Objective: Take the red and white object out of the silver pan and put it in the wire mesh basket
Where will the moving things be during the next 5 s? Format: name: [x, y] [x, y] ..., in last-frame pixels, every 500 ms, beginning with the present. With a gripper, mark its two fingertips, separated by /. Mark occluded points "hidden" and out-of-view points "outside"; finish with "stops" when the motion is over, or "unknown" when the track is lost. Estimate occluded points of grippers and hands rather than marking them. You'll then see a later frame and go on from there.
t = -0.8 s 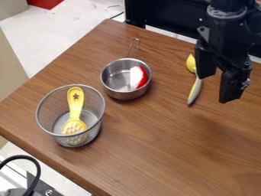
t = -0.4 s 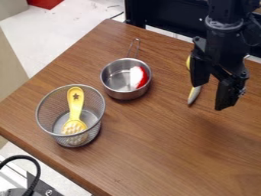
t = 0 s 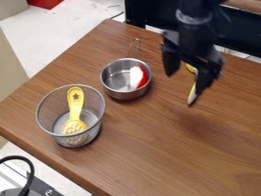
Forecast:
red and white toy sushi: [138, 78] [138, 78] [138, 78] [138, 78] [138, 78] [138, 78] [137, 78] [132, 79] [130, 80] [129, 78] [119, 75]
black robot gripper: [170, 74]/[201, 93] [137, 64]/[170, 73] [114, 61]/[148, 62] [112, 67]/[144, 67] [114, 74]/[146, 75] [117, 77]/[148, 77] [115, 80]/[146, 79] [113, 81]/[144, 81] [112, 85]/[142, 84] [115, 82]/[140, 82] [109, 78]/[131, 78]

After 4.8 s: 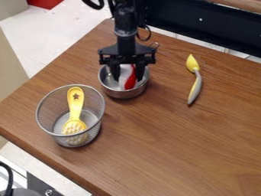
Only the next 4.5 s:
red and white toy sushi: [128, 77] [105, 72] [83, 67] [62, 83] [61, 106] [75, 108] [87, 115] stops
black robot gripper: [117, 81]/[139, 80] [97, 74]/[118, 76] [77, 67]/[96, 71] [57, 81]/[76, 88] [57, 102]/[76, 112] [69, 103]/[88, 113] [71, 102]/[98, 114] [76, 92]/[102, 101] [101, 79]/[129, 87] [126, 65]/[157, 72]

